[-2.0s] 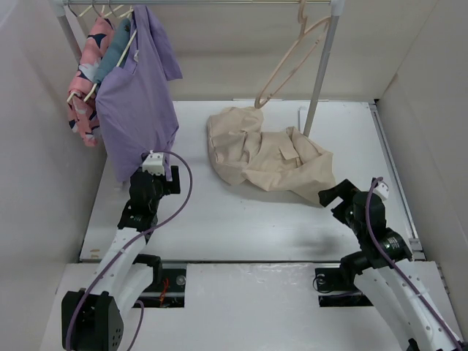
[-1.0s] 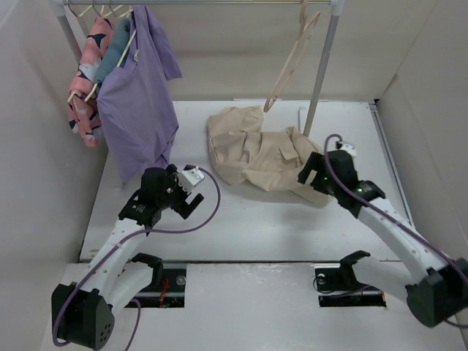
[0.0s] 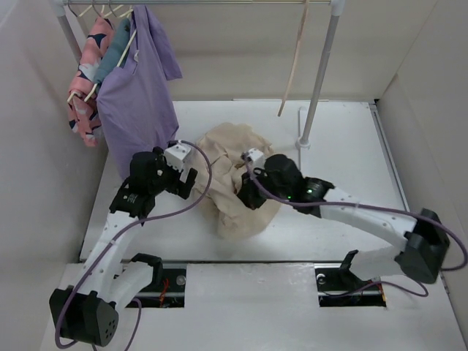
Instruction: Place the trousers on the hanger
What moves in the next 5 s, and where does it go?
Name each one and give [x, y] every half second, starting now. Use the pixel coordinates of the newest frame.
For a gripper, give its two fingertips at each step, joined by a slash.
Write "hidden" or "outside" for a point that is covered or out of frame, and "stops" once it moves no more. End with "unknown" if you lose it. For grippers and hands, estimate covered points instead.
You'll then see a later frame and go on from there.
beige trousers: [234, 178] [247, 178] [247, 177] [246, 175] [236, 185] [226, 198] [236, 198] [261, 193] [269, 187] [260, 176] [261, 157]
robot's left gripper: [172, 167]/[195, 182] [181, 156]/[202, 172] [169, 162]/[195, 172] [157, 161]/[185, 166] [149, 161]/[179, 165] [146, 118]/[179, 133] [204, 172]/[219, 191] [228, 206]/[235, 229] [253, 219]/[258, 238] [211, 134]/[212, 135] [217, 189]/[218, 212]
robot's right gripper: [234, 199]/[234, 199] [308, 174]/[325, 186] [260, 207]/[283, 203] [225, 227]/[243, 211] [218, 218]/[218, 218] [172, 175]/[172, 175] [268, 190]/[268, 190] [315, 173]/[315, 173] [319, 170]/[319, 170] [313, 168]/[313, 168] [331, 167]/[331, 167]

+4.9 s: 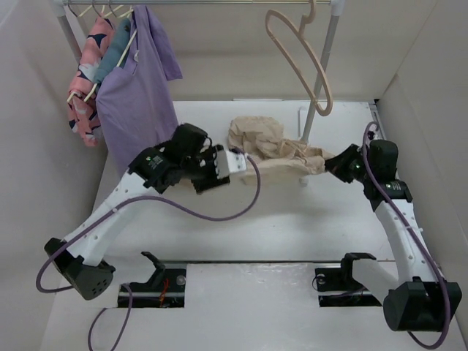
beige trousers: [257, 154] [271, 166] [271, 168] [260, 155] [257, 178] [261, 177] [262, 176] [262, 162] [256, 178] stops
robot's left gripper: [216, 168]/[218, 182] [192, 178]/[203, 200] [184, 197]/[185, 199] [139, 138]/[141, 140] [166, 183]/[172, 209] [141, 198]/[156, 219] [159, 207]/[160, 208] [123, 161]/[123, 162] [172, 185]/[179, 211] [148, 208]/[163, 230] [122, 201]/[123, 202]
robot's right gripper: [322, 163]/[322, 163] [352, 158]/[352, 158] [350, 164]/[350, 164] [348, 166]/[348, 166] [353, 165]/[353, 165] [361, 160]/[361, 160] [363, 158]/[363, 158] [359, 158]/[359, 158] [353, 167]/[353, 167] [353, 167]/[353, 167] [361, 171]/[361, 171]

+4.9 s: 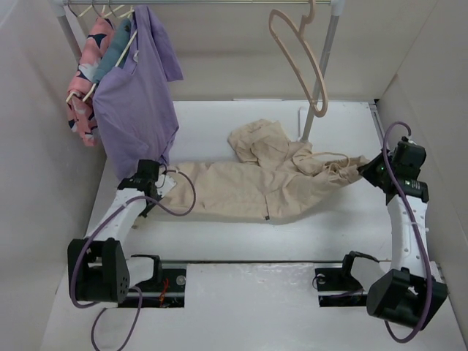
beige trousers: [256, 179] [261, 183] [259, 178] [256, 192] [255, 202] stops
robot's left gripper: [134, 210]/[135, 211] [108, 200]/[108, 201] [95, 179]/[95, 181] [107, 223]/[109, 249] [116, 197]/[125, 224] [179, 198]/[187, 221] [215, 130]/[235, 141] [250, 128]/[266, 140] [241, 129]/[242, 129] [218, 165]/[222, 176] [198, 120]/[214, 125]
robot's right gripper: [360, 169]/[360, 169] [364, 181]/[364, 181] [358, 175]/[358, 175] [368, 184]/[371, 192] [385, 174]/[392, 194] [326, 167]/[341, 187] [342, 170]/[349, 189] [360, 177]/[360, 177] [372, 173]/[372, 173] [371, 171]/[371, 171] [371, 161]/[371, 161]

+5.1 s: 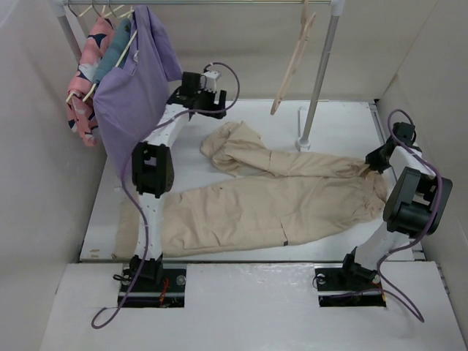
beige trousers: [254, 200] [253, 191] [252, 180] [251, 175] [253, 184] [253, 184] [254, 184] [256, 184] [257, 185] [258, 185] [258, 194]
robot's left gripper: [210, 109]/[227, 114] [227, 122]/[246, 127] [225, 126]/[227, 127] [191, 109]/[193, 110] [202, 124]/[210, 130] [178, 135]/[198, 145] [171, 161]/[190, 167] [167, 158]/[186, 163] [175, 163]/[176, 163] [159, 151]/[160, 152] [134, 214]/[135, 215]
robot's right gripper: [368, 165]/[368, 165] [367, 164]/[367, 164] [373, 157]/[373, 157] [376, 160]/[376, 160] [380, 161]/[380, 161] [380, 161]/[380, 161] [381, 158]/[381, 158] [383, 156]/[383, 156] [387, 149]/[387, 149] [386, 150]/[386, 150] [387, 154]/[387, 154]

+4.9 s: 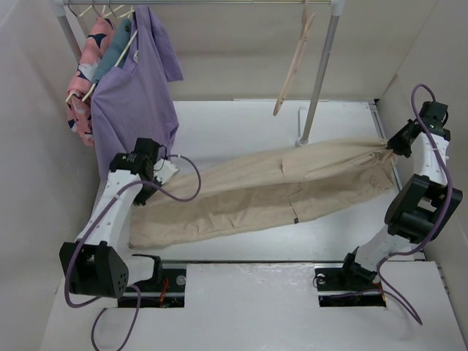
beige trousers: [259, 193] [254, 197] [252, 197] [253, 201] [252, 201] [252, 194] [252, 190] stops
robot's left gripper: [135, 201]/[136, 202] [123, 200]/[124, 201] [120, 220]/[121, 221] [109, 232]/[123, 247] [117, 205]/[132, 219] [130, 214]/[144, 225] [124, 195]/[140, 205] [127, 219]/[143, 229] [130, 221]/[146, 231] [139, 225]/[145, 228] [115, 210]/[137, 216]
robot's right gripper: [391, 149]/[391, 149] [379, 165]/[379, 165] [377, 156]/[377, 156] [379, 162]/[390, 172] [359, 145]/[380, 155] [340, 179]/[345, 184] [343, 159]/[357, 172] [359, 177]/[366, 185] [354, 182]/[359, 188] [361, 183]/[361, 183] [364, 183]/[364, 183]

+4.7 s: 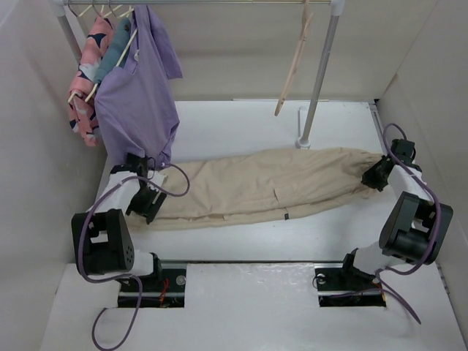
beige trousers: [254, 190] [254, 190] [253, 190] [253, 191] [254, 194] [254, 195] [259, 194] [274, 192] [272, 192] [257, 194] [236, 196]
robot's left gripper: [130, 214]/[148, 222] [113, 211]/[135, 214] [129, 216]/[131, 216] [122, 208]/[124, 208] [118, 230]/[123, 231] [113, 231]/[128, 234] [115, 228]/[134, 233] [125, 223]/[143, 229] [140, 216]/[156, 225] [147, 217]/[163, 224] [145, 209]/[160, 216]
robot's right gripper: [364, 182]/[364, 182] [364, 183]/[364, 183] [364, 182]/[364, 182] [369, 179]/[369, 179] [369, 175]/[386, 192] [360, 188]/[371, 200] [375, 184]/[375, 184] [406, 174]/[406, 174] [396, 146]/[396, 146] [315, 180]/[315, 180] [236, 190]/[236, 190]

